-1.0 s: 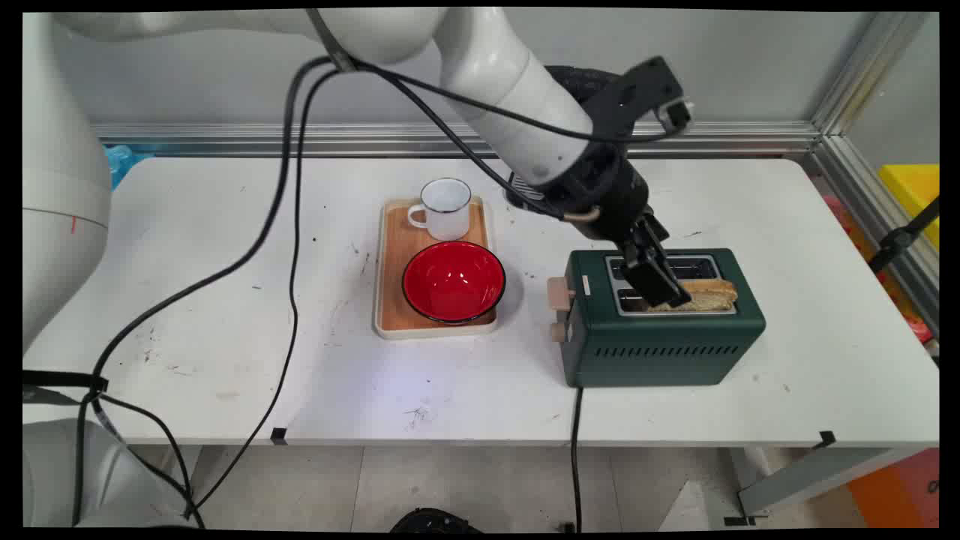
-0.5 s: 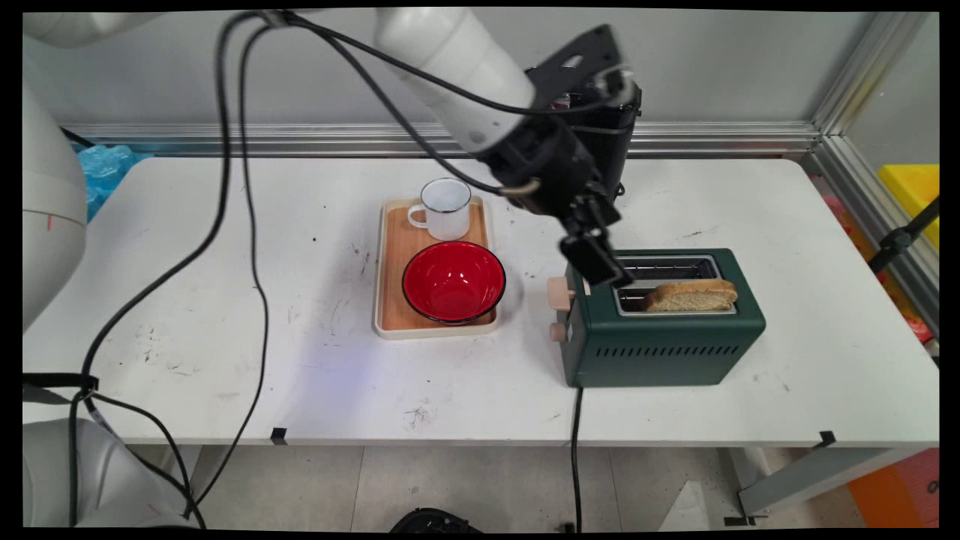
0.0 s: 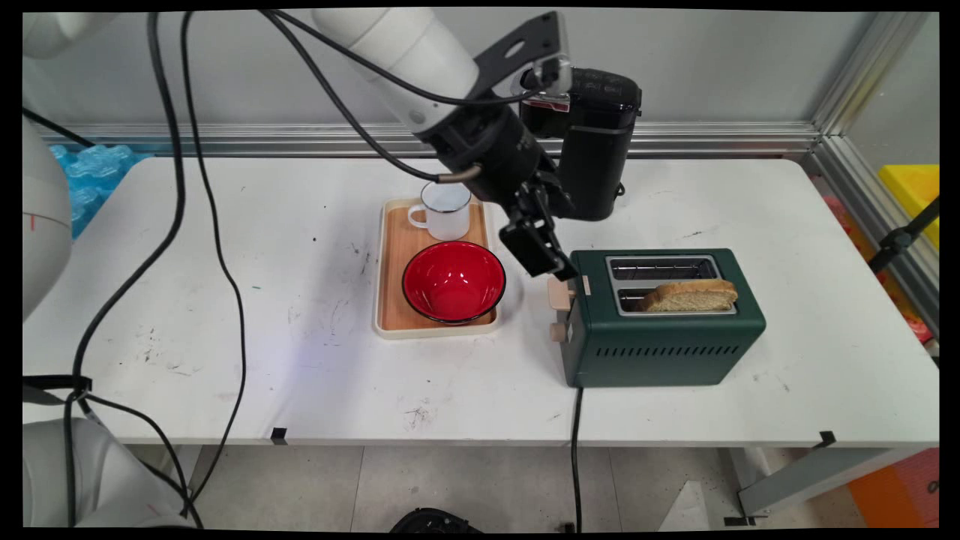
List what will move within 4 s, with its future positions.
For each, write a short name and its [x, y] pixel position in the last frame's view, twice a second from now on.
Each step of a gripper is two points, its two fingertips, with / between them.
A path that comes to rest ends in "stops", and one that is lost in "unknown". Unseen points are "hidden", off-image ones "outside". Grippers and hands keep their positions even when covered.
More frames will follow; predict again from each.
beige toaster lever: [558, 294] [558, 294] [558, 294] [558, 294] [558, 294] [558, 298] [558, 305] [558, 312] [557, 319]
robot gripper: [562, 280]/[574, 273] [556, 263]/[567, 255] [555, 268]/[564, 262] [555, 273]/[564, 267] [555, 279]/[564, 273] [555, 288]/[564, 282] [556, 298]/[565, 291] [556, 307]/[565, 301] [553, 314]/[562, 308]

